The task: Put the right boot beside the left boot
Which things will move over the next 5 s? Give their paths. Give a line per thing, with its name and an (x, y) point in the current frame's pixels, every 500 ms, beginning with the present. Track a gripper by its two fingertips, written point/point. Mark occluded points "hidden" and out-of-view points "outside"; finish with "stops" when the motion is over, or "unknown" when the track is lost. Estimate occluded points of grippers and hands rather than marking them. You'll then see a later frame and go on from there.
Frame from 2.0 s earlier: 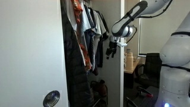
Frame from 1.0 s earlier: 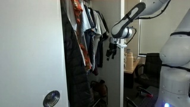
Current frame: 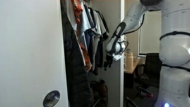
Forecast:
brown boot: (99, 88) (99, 88) (99, 88) (99, 88) (99, 88) (99, 88) (99, 88) (99, 88) (99, 88) (95, 86) (91, 83)
gripper: (109, 67)/(106, 70) (106, 72)/(102, 75) (107, 76)/(103, 79) (108, 80)/(105, 83) (105, 80)/(102, 84) (102, 82)/(99, 86) (103, 85)/(101, 89) (103, 86)/(102, 87) (102, 86)/(102, 87) (96, 82)/(96, 82) (92, 79)/(92, 79)

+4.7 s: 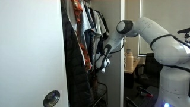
brown boot: (93, 84) (90, 82) (90, 82) (87, 85) hidden hidden hidden hidden hidden hidden hidden
gripper: (94, 80)/(94, 80) (91, 79)/(91, 79) (91, 80)/(91, 80) (89, 80)/(89, 81) (84, 81)/(85, 81) (81, 82)/(81, 83) (82, 82)/(82, 83) (82, 79)/(84, 81) (81, 74)/(86, 79) (83, 67)/(87, 72) (89, 60)/(90, 65)

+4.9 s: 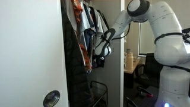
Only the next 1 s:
gripper: (88, 62)/(89, 67) (93, 57)/(93, 61) (98, 56)/(98, 60)

